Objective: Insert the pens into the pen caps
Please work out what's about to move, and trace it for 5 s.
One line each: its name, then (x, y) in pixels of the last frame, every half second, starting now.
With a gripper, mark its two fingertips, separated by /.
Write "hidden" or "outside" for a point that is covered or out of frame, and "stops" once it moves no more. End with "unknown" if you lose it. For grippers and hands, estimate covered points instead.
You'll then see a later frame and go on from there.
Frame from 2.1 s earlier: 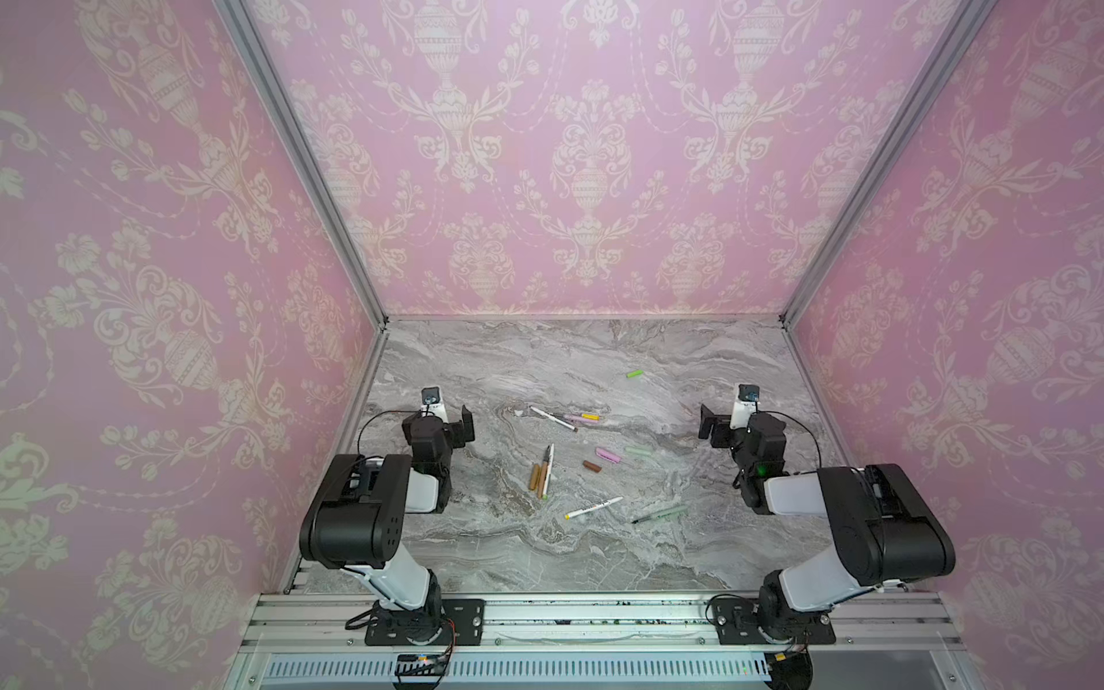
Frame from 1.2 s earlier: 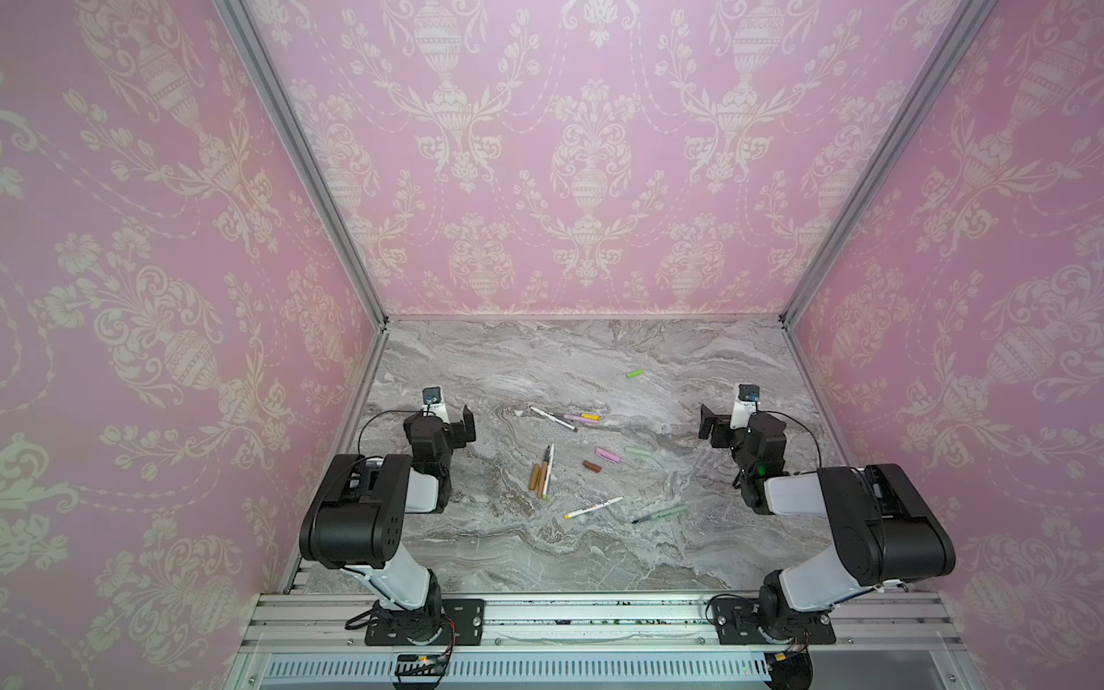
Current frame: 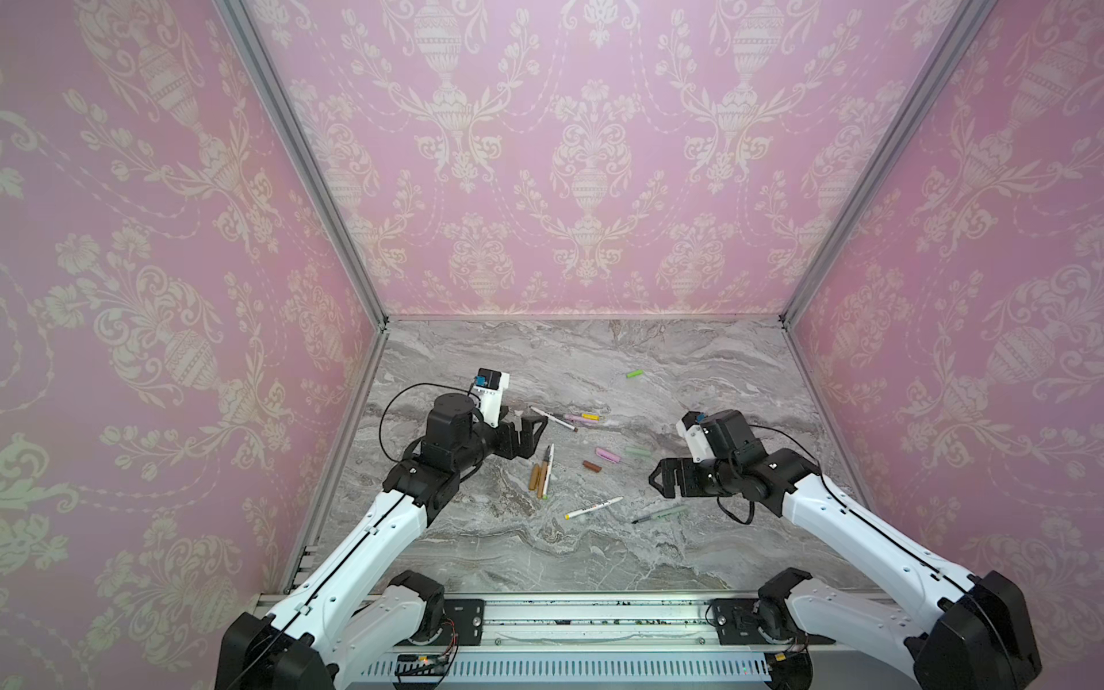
pale green pen: (657, 514) hidden hidden (657, 514) (661, 520) (668, 530) (666, 502) (652, 433) (631, 402) (631, 402) (607, 401)
robot's left gripper: (508, 410)/(546, 421) (516, 427)/(553, 444) (516, 427)/(553, 443) (515, 427)/(552, 444) (513, 426)/(551, 443) (513, 424)/(551, 441) (517, 419)/(554, 435) (560, 412)/(592, 431) (597, 409)/(625, 428) (615, 409)/(627, 416) (611, 411)/(614, 413)
robot's right gripper: (650, 481)/(688, 480) (635, 518)/(671, 501) (636, 534)/(663, 509) (642, 532)/(662, 512) (647, 528)/(658, 517) (653, 520)/(656, 517) (653, 485)/(656, 483) (653, 411)/(656, 411) (632, 393)/(634, 394) (630, 392)/(632, 392) (627, 393)/(642, 399)

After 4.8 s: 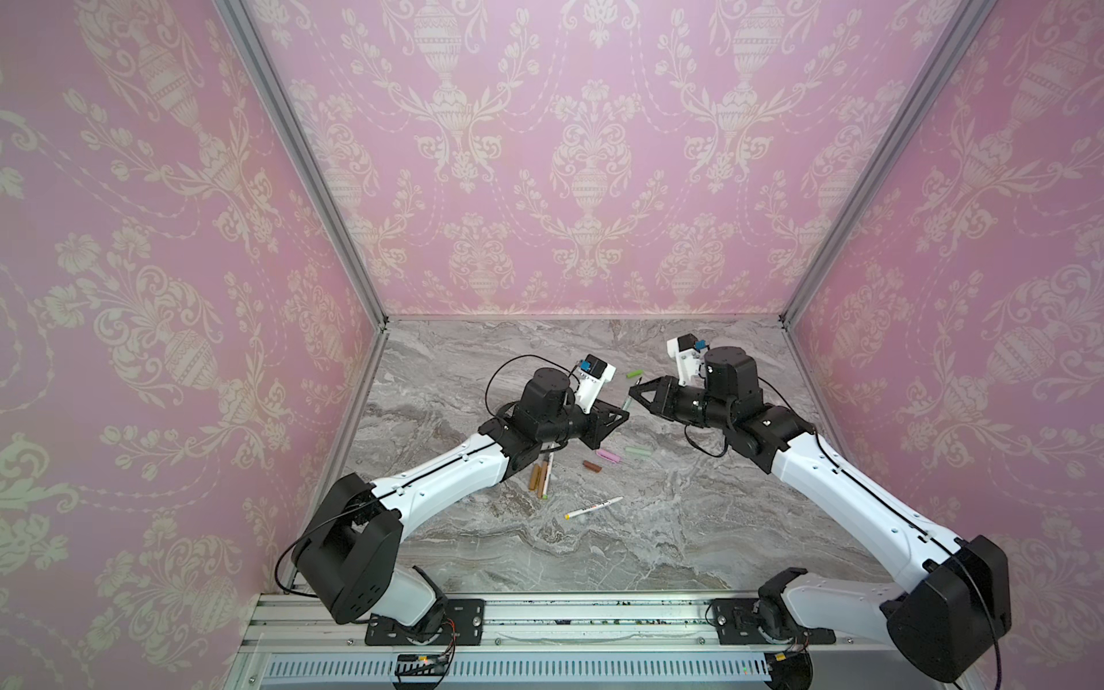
pale green pen: (630, 402) (573, 398) (543, 404) (540, 402) (535, 398) (535, 398) (538, 400) (554, 409) (573, 415) (593, 418) (598, 417)
pale green pen cap: (638, 454) (638, 454) (638, 454) (638, 454) (638, 454) (638, 452) (635, 448) hidden hidden (616, 381) (612, 383)
robot's left gripper: (623, 413)/(626, 415) (567, 409)/(572, 410) (540, 416)/(545, 417) (536, 415)/(541, 416) (532, 411)/(537, 412) (531, 410)/(536, 411) (532, 413)/(537, 414) (540, 418)/(545, 419) (583, 437)/(587, 439) (595, 434)/(599, 435) (596, 430)/(600, 432)
robot's right gripper: (630, 391)/(632, 392) (633, 411)/(662, 419) (621, 440)/(649, 456) (612, 442)/(637, 458) (625, 437)/(644, 445) (634, 439)/(638, 441) (628, 435)/(634, 437) (637, 430)/(641, 431) (637, 378)/(641, 380) (617, 377)/(621, 379) (608, 378)/(611, 380)

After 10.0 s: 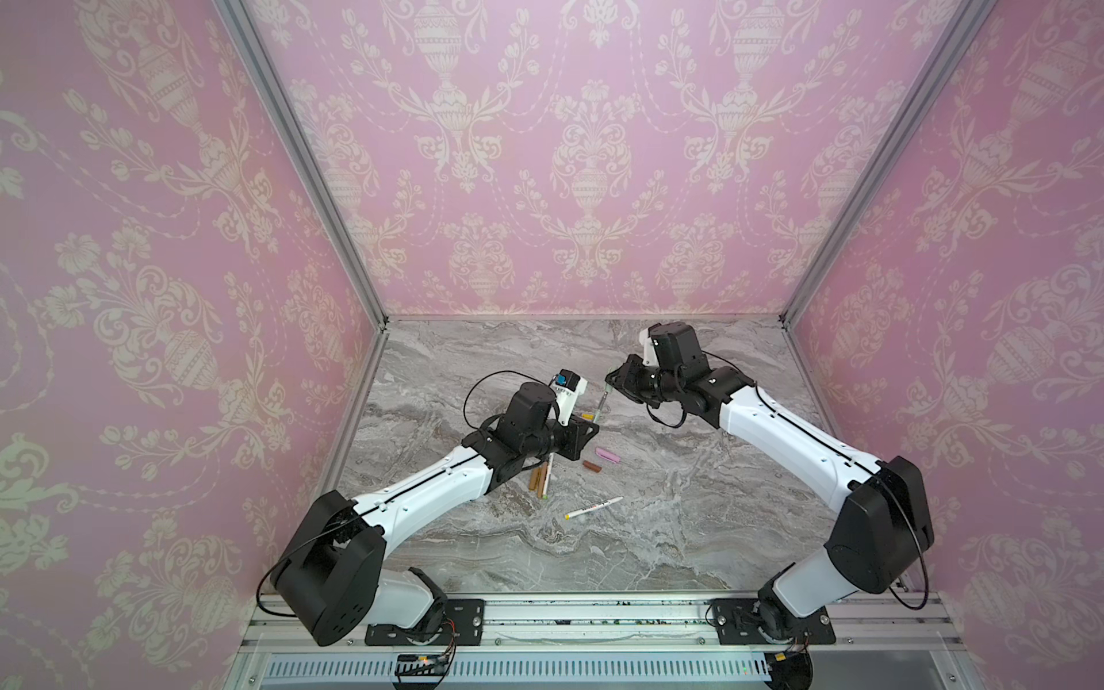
pale green pen: (597, 414) (595, 414) (595, 413) (596, 408) (599, 394) (606, 390) (619, 397) (651, 424) (672, 454) (675, 464) (676, 464)
pale green pen cap: (609, 385) (603, 391) (602, 395) (603, 393) (607, 371) (615, 363) (627, 371) hidden hidden hidden hidden
robot's left gripper: (593, 427)/(597, 429) (592, 427)/(596, 429) (594, 423)/(598, 424) (594, 418)/(598, 419) (597, 411)/(601, 413) (596, 394)/(600, 396) (597, 397)/(601, 398) (585, 418)/(610, 429) (570, 421)/(600, 437) (567, 421)/(597, 437) (556, 417)/(591, 433)
robot's right gripper: (607, 378)/(610, 380) (600, 385)/(603, 387) (598, 393)/(601, 395) (598, 395)/(601, 397) (602, 387)/(605, 389) (588, 381)/(597, 386) (593, 383)/(596, 385) (655, 406)/(659, 407) (668, 462)/(672, 462) (669, 463)/(673, 462) (659, 452)/(676, 451)

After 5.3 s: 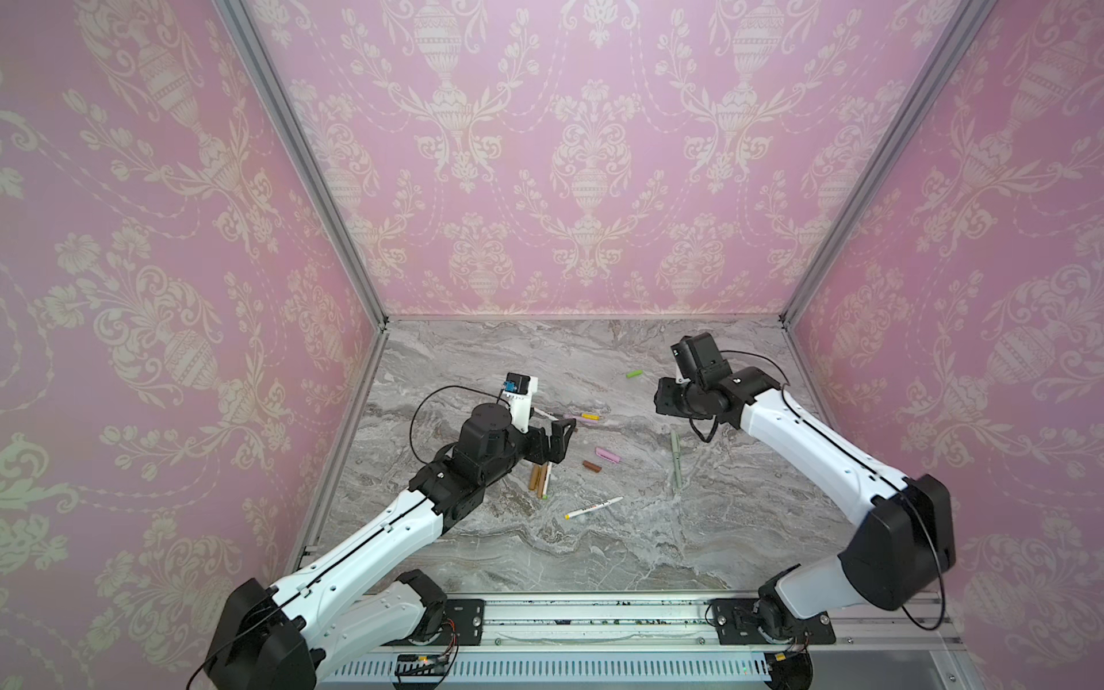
white pen with lime end: (547, 471) (547, 471) (547, 471) (547, 471) (549, 471) (556, 467) (560, 433) (556, 396) (552, 397) (550, 398) (540, 402)
robot's left gripper: (532, 411)/(573, 422) (489, 425)/(532, 417) (472, 474)/(513, 463) (471, 473)/(513, 465) (471, 473)/(514, 465) (471, 473)/(514, 467) (496, 461)/(534, 457) (536, 426)/(559, 421) (548, 413)/(561, 409) (554, 410)/(556, 409) (541, 415)/(544, 414)
robot's right gripper: (655, 397)/(675, 400) (611, 418)/(631, 418) (539, 464)/(558, 462) (543, 464)/(556, 464) (547, 471)/(560, 470) (556, 467)/(559, 467) (558, 429)/(561, 430) (552, 400)/(554, 400) (548, 394)/(551, 395) (548, 396)/(550, 396) (584, 372)/(605, 380)

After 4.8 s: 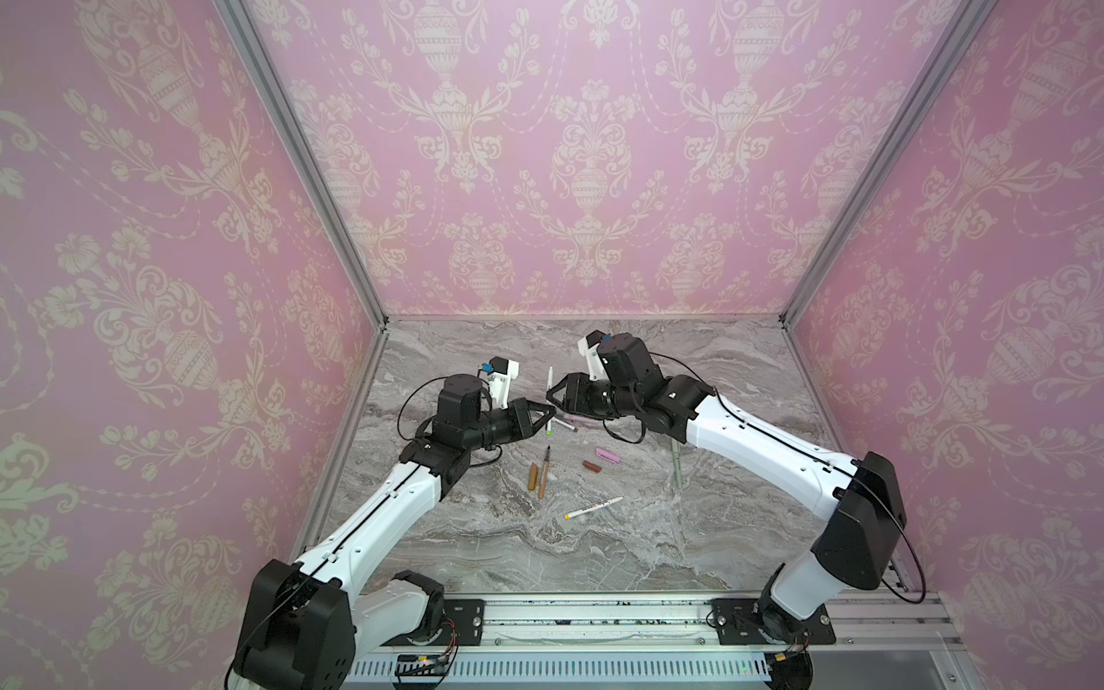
white pen with lime end: (549, 398) (536, 405) (537, 409) (540, 407) (541, 406) (542, 405) (542, 405) (544, 408) (558, 416) (579, 422) (583, 421)
lime green pen cap: hidden hidden (633, 373) (633, 373) hidden hidden hidden (632, 387) (624, 397) (601, 388) (594, 385)
robot's left gripper: (551, 411)/(554, 410) (534, 420)/(538, 420) (535, 425)/(539, 425) (538, 423)/(542, 423) (540, 420)/(543, 420) (540, 419)/(544, 419) (540, 417)/(544, 417) (539, 417)/(543, 417) (561, 440)/(565, 441) (578, 440)/(582, 441) (581, 437)/(585, 437)
robot's right gripper: (549, 394)/(564, 398) (620, 356)/(642, 363) (620, 354)/(641, 359) (620, 369)/(636, 374) (624, 368)/(638, 374) (631, 370)/(640, 373) (635, 372)/(638, 373) (627, 395)/(630, 396) (631, 375)/(634, 376) (601, 378)/(603, 380) (593, 376)/(596, 378)

